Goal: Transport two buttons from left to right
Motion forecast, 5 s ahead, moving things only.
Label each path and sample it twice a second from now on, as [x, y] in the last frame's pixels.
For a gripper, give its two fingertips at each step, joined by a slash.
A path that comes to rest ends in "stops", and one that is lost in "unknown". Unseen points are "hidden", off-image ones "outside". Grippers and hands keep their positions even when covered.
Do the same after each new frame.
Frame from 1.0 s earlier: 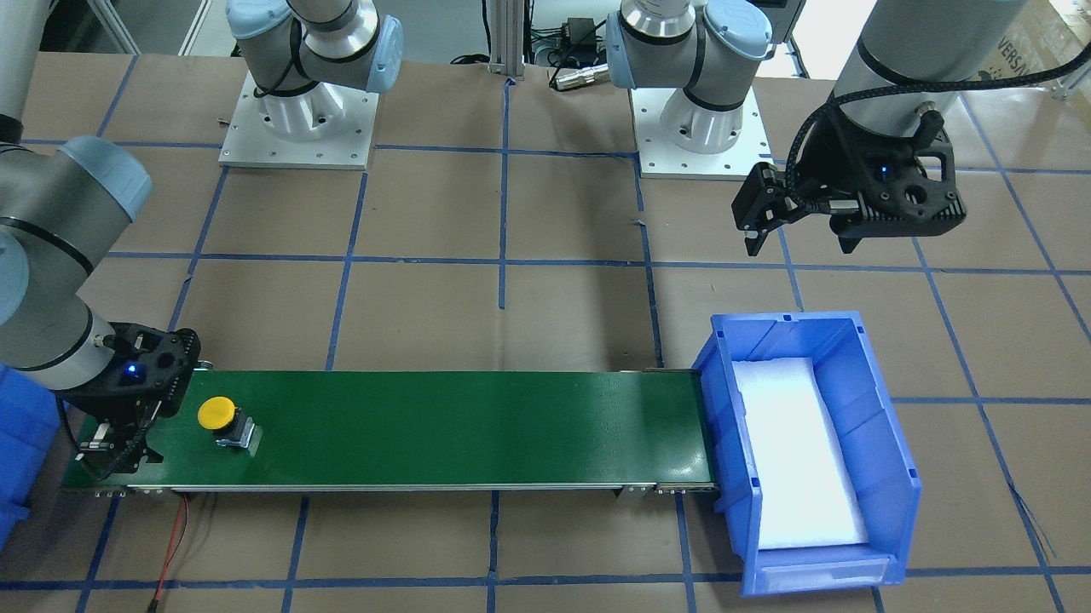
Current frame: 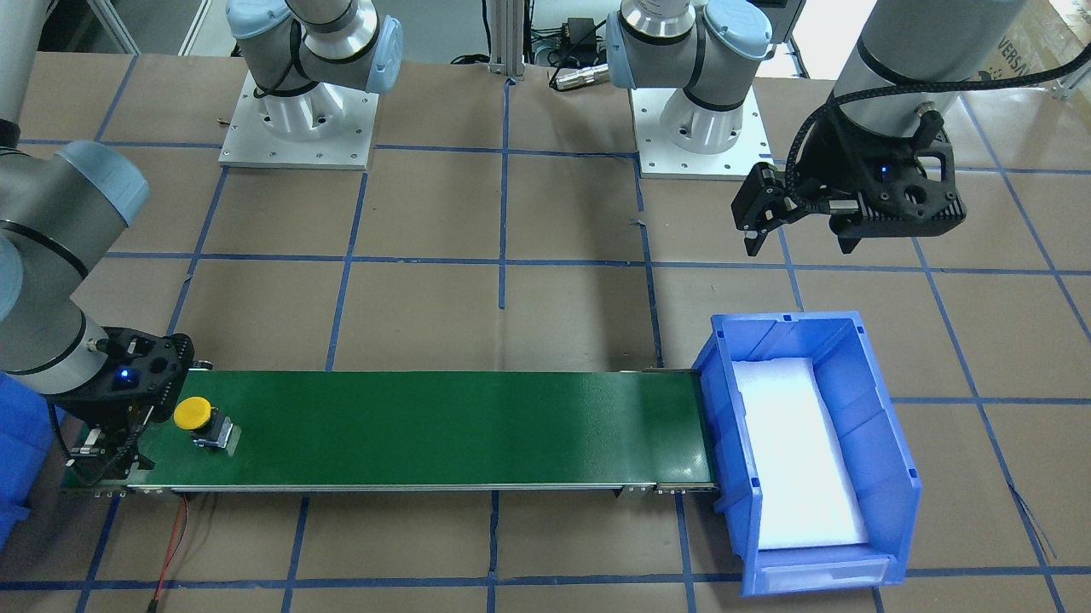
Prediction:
yellow push button: [205, 424] [194, 424] [184, 424] [174, 425] [164, 426] [150, 425] [81, 421] [22, 417] hidden hidden hidden
robot's right gripper: [146, 397]/[114, 468] [139, 397]/[107, 468] [134, 398]/[101, 468] [138, 396]/[106, 466] [138, 396]/[106, 466] [134, 405]/[108, 462] [98, 423]/[80, 457] outside outside outside outside

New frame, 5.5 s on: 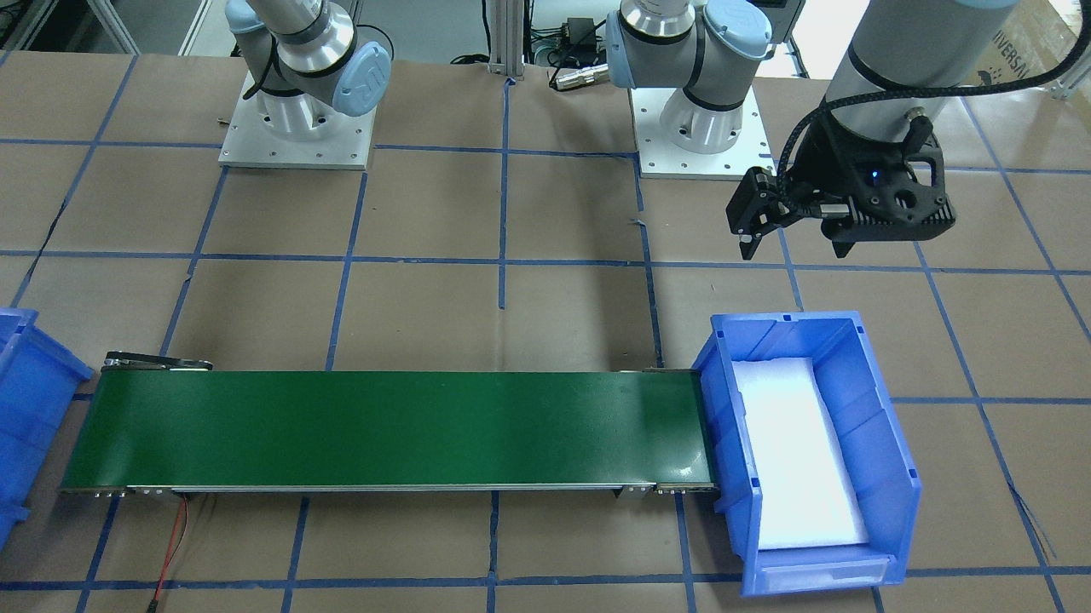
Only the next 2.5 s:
robot's right gripper: outside [54, 241]/outside [201, 219]/[117, 276] [264, 223]/[163, 245] [282, 230]/[185, 233] [284, 231]/[187, 233]

